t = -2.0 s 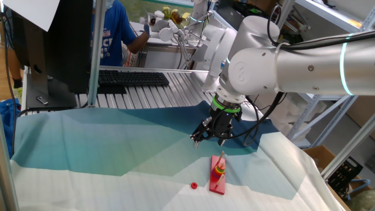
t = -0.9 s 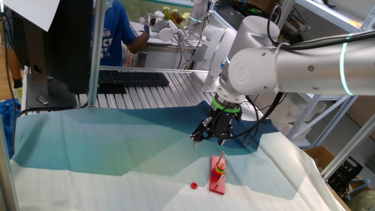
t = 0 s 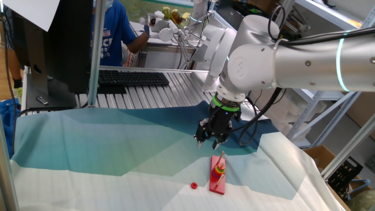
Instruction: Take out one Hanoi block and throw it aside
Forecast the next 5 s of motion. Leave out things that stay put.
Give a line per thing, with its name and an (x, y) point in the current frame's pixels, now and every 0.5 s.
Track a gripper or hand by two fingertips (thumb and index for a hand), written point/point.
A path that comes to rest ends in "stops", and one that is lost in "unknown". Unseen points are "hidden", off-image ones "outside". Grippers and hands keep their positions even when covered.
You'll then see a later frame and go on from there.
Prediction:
robot gripper: (199, 148)/(214, 149) (204, 149)/(208, 150) (206, 150)/(208, 150) (208, 151)/(210, 152) (212, 152)/(214, 153) (214, 152)/(216, 152) stops
gloved human hand: (146, 25)/(149, 23) (146, 25)/(149, 23) (146, 25)/(149, 23) (148, 27)/(151, 24) (151, 28)/(154, 26) (152, 28)/(156, 26) (154, 27)/(157, 24) (153, 27)/(157, 24) (153, 28)/(156, 25) (153, 26)/(156, 23) (146, 21)/(149, 18)

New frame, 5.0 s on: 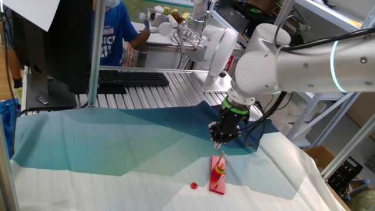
robot gripper: (214, 149)/(216, 149) (214, 148)/(216, 149) (215, 149)/(217, 149) (222, 152)/(224, 153) (224, 154)/(226, 155) (222, 155)/(225, 156) (221, 156)/(225, 157) (221, 156)/(226, 157) (220, 157)/(226, 158) (219, 158)/(226, 160) (217, 159)/(226, 162)
gloved human hand: (146, 21)/(149, 18) (142, 19)/(145, 16) (144, 19)/(146, 17) (149, 23)/(152, 21) (150, 25)/(154, 23) (150, 27)/(153, 24) (149, 28)/(153, 25) (149, 28)/(153, 26) stops

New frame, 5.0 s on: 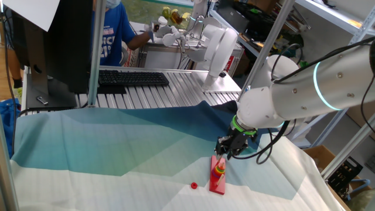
small orange Hanoi ring: (221, 166) (221, 166) (221, 166) (221, 166) (221, 166) (221, 166) (221, 166) (221, 166) (222, 166) (225, 161) (223, 155)
gloved human hand: (149, 31)/(153, 29) (149, 32)/(152, 29) (149, 33)/(152, 30) (149, 34)/(151, 29) (149, 35)/(151, 29) (149, 35)/(151, 29) (149, 35)/(152, 30) (149, 36)/(152, 30) (149, 36)/(152, 30) (150, 30)/(154, 27) (147, 24)/(150, 21)

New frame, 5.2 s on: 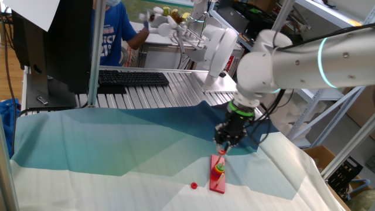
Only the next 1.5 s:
small orange Hanoi ring: (222, 152) (209, 156) (201, 170) (197, 182)
robot gripper: (218, 150)/(226, 152) (204, 154)/(213, 156) (197, 161)/(208, 163) (195, 162)/(208, 164)
gloved human hand: (145, 22)/(148, 18) (135, 21)/(137, 17) (131, 22)/(132, 16) (131, 22)/(132, 15)

